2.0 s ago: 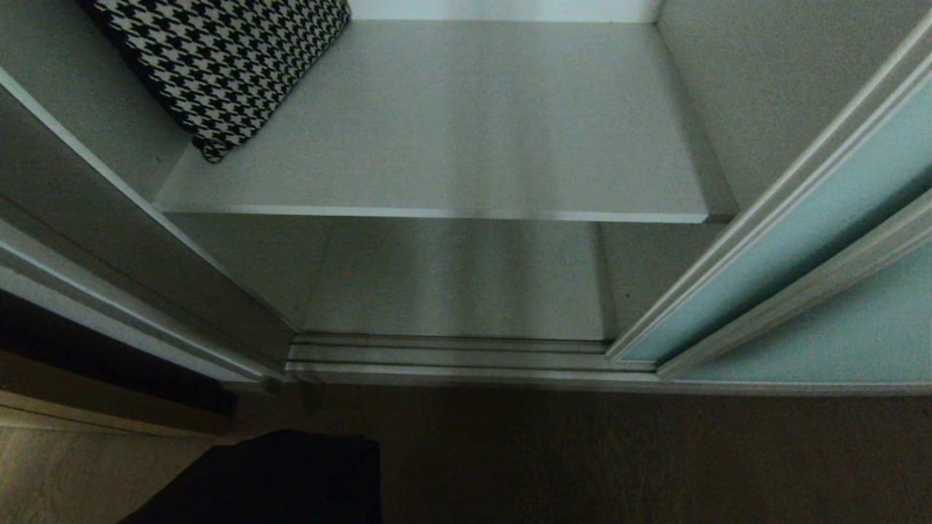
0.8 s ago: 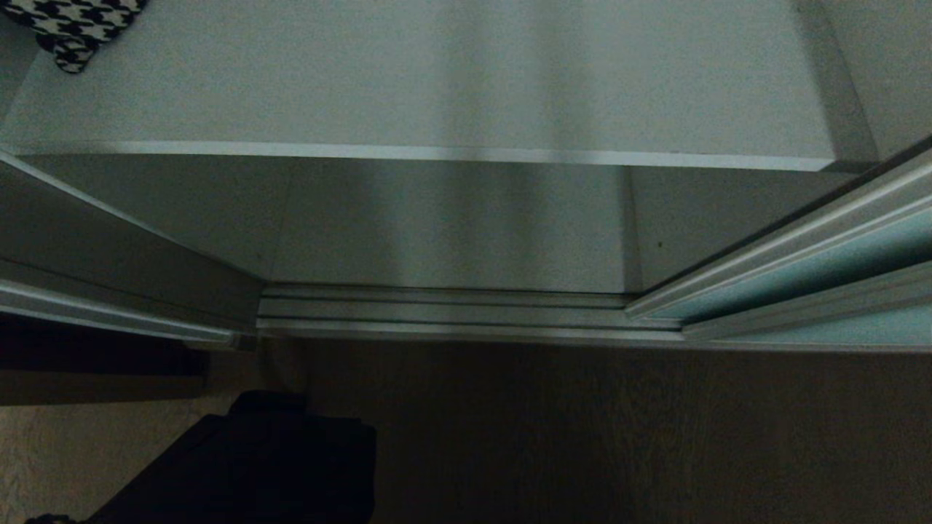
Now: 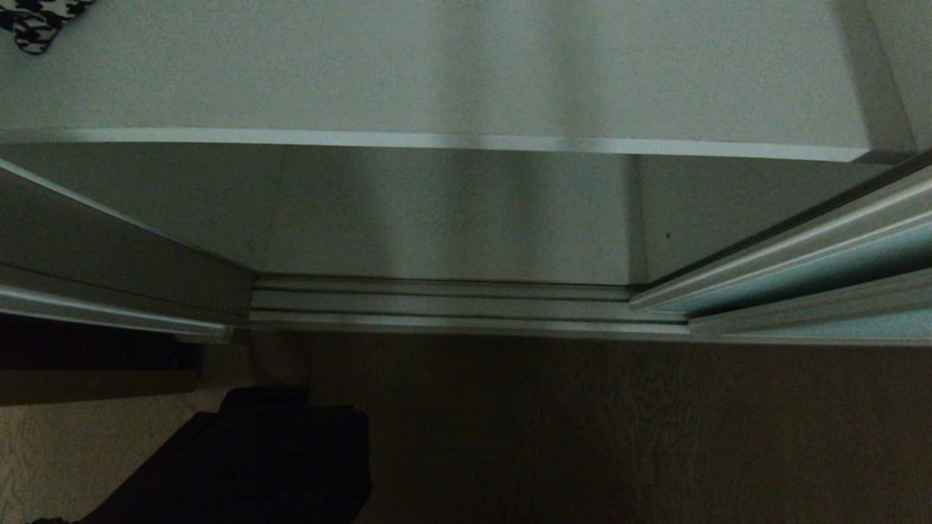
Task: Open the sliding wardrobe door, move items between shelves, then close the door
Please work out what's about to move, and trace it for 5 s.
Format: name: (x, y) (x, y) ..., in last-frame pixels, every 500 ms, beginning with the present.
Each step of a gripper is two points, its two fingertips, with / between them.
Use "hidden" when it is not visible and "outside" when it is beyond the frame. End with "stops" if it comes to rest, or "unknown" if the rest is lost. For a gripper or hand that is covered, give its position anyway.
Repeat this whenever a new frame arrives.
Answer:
black fabric bag with strap: (236, 486) (233, 483) (236, 483) (242, 460) (266, 428) (295, 443) (316, 426) (335, 404) (351, 360) (362, 304) (357, 261)
robot's left gripper: outside outside outside (96, 477)/(98, 475) (177, 393)/(179, 390) (220, 420)/(222, 416) (262, 401)/(263, 398) (304, 349)/(305, 346) (326, 270)/(326, 268) (327, 205)/(328, 202) (315, 154)/(316, 151)

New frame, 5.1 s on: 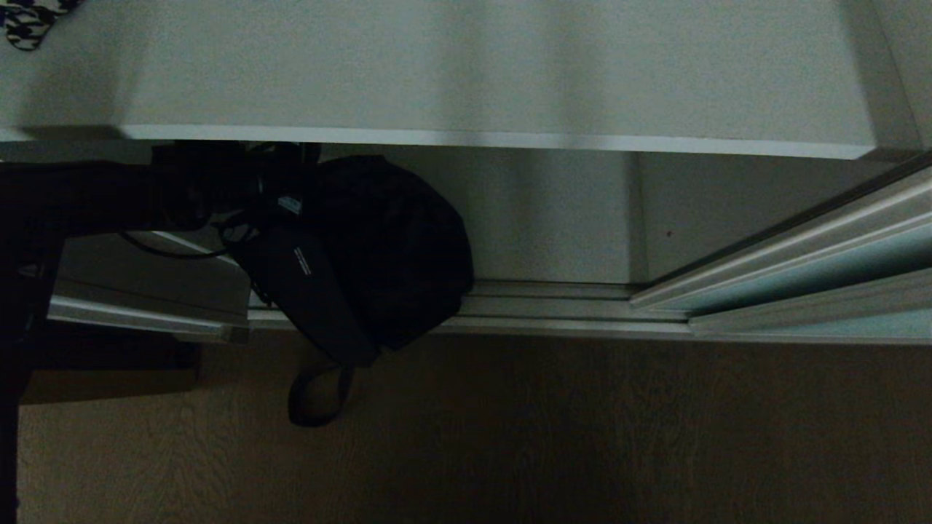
black fabric bag with strap: (357, 255) (353, 218) (351, 202) (350, 188) (348, 184) (341, 179) (335, 176) stops
robot's left gripper: (316, 149)/(316, 147) (298, 108)/(298, 105) (277, 71)/(278, 69) (294, 78)/(295, 77) (291, 88)/(292, 88) (280, 84)/(282, 83) (288, 114)/(290, 113) (263, 113)/(281, 101) (260, 113)/(289, 90) (276, 121)/(312, 101) (291, 150)/(321, 121)

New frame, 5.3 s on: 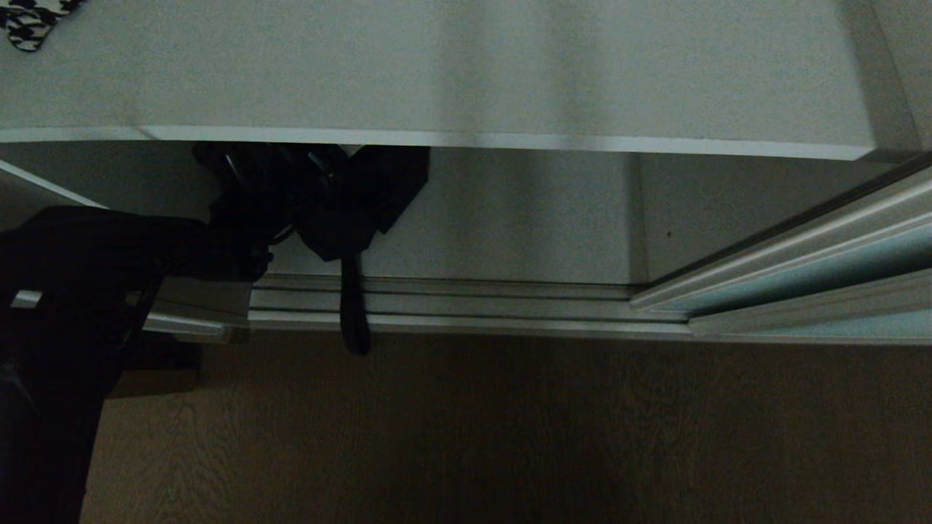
black fabric bag with strap: (332, 175) (333, 177) (333, 178) (333, 179) (333, 179) (333, 179) (333, 178) (345, 161) (355, 151) stops
robot's left gripper: (312, 160)/(338, 127) (353, 212)/(380, 178) (340, 188)/(367, 150) (335, 163)/(351, 128) (360, 180)/(361, 179) (352, 232)/(352, 231) (346, 245)/(346, 244) (344, 211)/(344, 210) (350, 176)/(351, 175) (384, 196)/(384, 196) (386, 246)/(386, 245)

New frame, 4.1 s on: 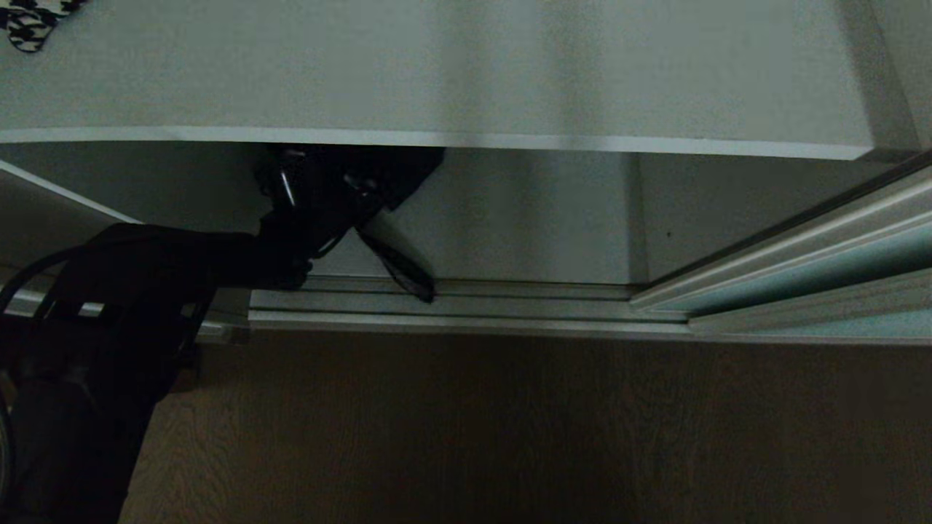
robot's left gripper: (351, 171)/(352, 170) (386, 204)/(387, 204) (385, 249)/(385, 248) (356, 267)/(357, 267) (259, 270)/(260, 270) (49, 341)/(51, 341) outside (46, 516)/(48, 516) outside outside outside

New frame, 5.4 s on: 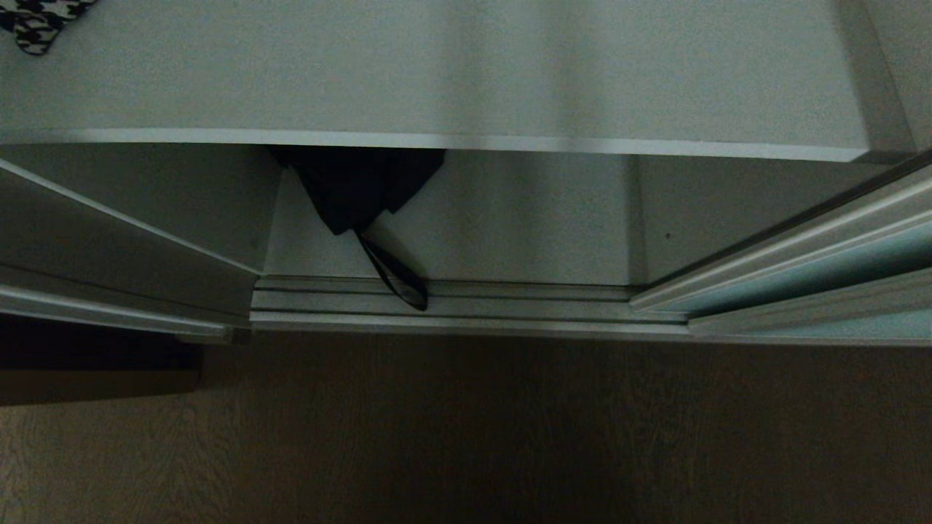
black fabric bag with strap: (355, 151) (355, 151) (362, 175) (370, 201) (378, 227) (385, 252) (389, 266) stops

